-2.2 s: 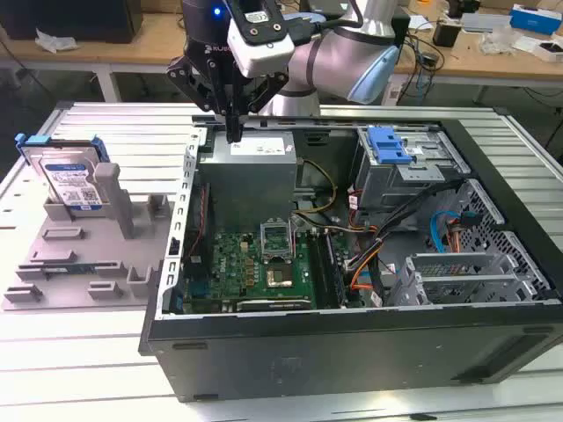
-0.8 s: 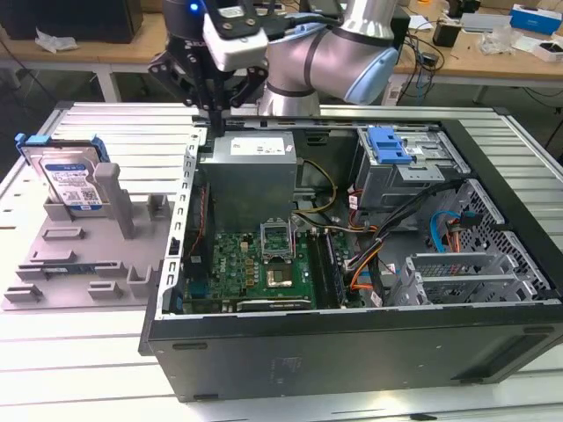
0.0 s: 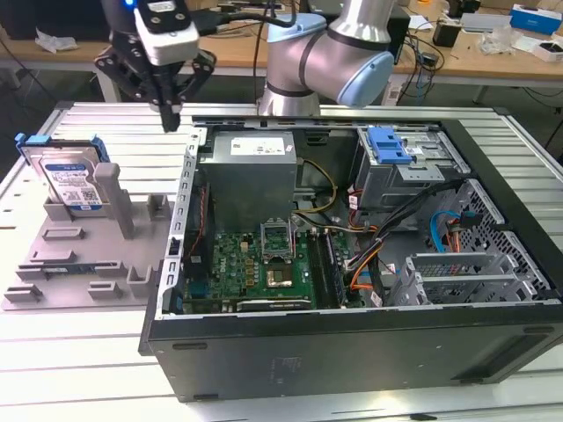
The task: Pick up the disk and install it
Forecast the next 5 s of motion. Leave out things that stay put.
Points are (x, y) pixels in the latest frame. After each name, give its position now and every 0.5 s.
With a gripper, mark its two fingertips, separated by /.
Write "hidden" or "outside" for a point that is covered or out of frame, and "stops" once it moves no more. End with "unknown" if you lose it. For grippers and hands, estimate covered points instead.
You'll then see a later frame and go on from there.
gripper: (170, 127)/(169, 127) (152, 125)/(152, 125) (134, 121)/(134, 121) (120, 117)/(120, 117) (107, 113)/(106, 113) (93, 109)/(93, 109) (83, 107)/(82, 107) stops

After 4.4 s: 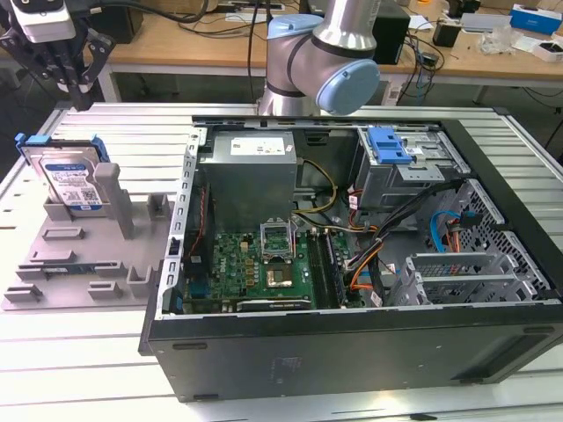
gripper: (83, 107)/(83, 107) (83, 107)/(82, 107) (83, 109)/(82, 109) (82, 110)/(81, 110) (81, 111)/(81, 111) (81, 111)/(80, 111) (80, 111)/(80, 112) (79, 112)/(79, 112) (81, 112)/(76, 114) (88, 107)/(68, 118) (88, 106)/(67, 120)

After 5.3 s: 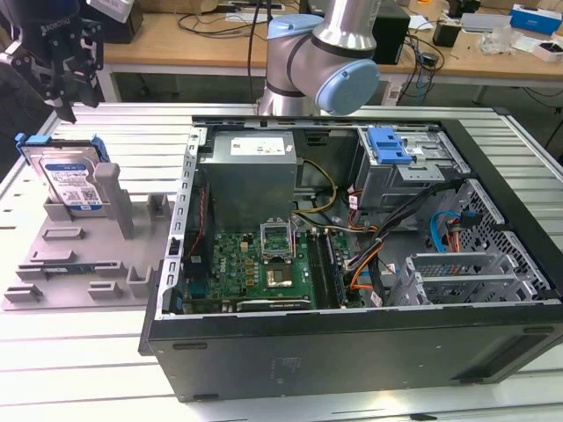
gripper: (88, 106)/(67, 120) (87, 106)/(68, 120) (86, 108)/(71, 123) (85, 110)/(73, 125) (86, 111)/(76, 126) (86, 110)/(77, 125) (86, 109)/(76, 123) (83, 111)/(75, 126) (71, 113)/(62, 128) (58, 114)/(48, 129) (49, 119)/(39, 134)

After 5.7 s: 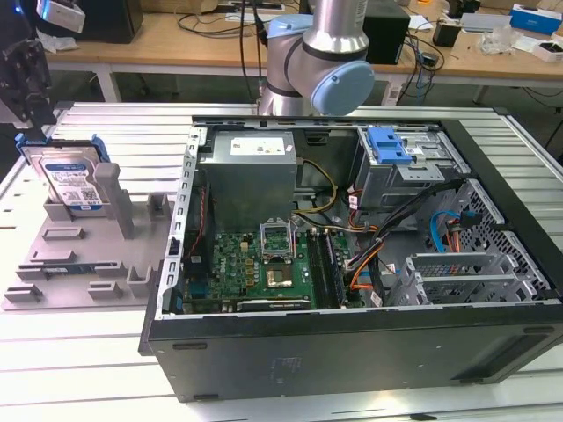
gripper: (47, 126)/(37, 141) (47, 127)/(37, 142) (44, 129)/(34, 144) (45, 131)/(35, 146) (45, 133)/(35, 148) (46, 135)/(36, 150) (47, 136)/(37, 152) (48, 138)/(38, 154) (49, 140)/(39, 156) (50, 143)/(40, 158) (51, 144)/(41, 160)

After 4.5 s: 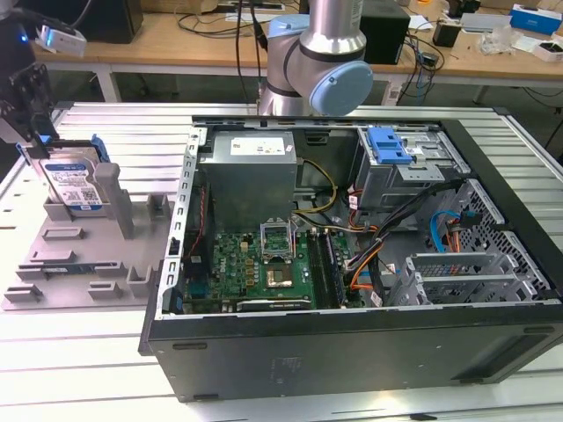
gripper: (50, 143)/(40, 158) (51, 144)/(41, 160) (52, 146)/(42, 162) (53, 148)/(43, 164) (53, 149)/(44, 165) (53, 150)/(44, 166) (53, 151)/(44, 167) (54, 152)/(45, 168) stops

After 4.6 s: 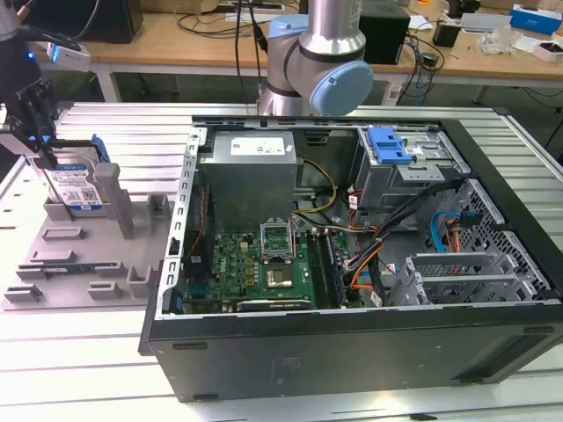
hard disk in blue caddy: (71, 178) (72, 178) (72, 178) (72, 178) (72, 178) (70, 172) (64, 161) (58, 149) (53, 135) (48, 119) (42, 102)
gripper: (54, 155)/(47, 168) (54, 156)/(47, 167) (54, 156)/(47, 167) (54, 156)/(47, 167) (53, 156)/(47, 167) (51, 150)/(44, 162) (43, 136)/(36, 147) (38, 124)/(30, 135) (31, 110)/(23, 121) (24, 95)/(15, 106) (17, 80)/(8, 90)

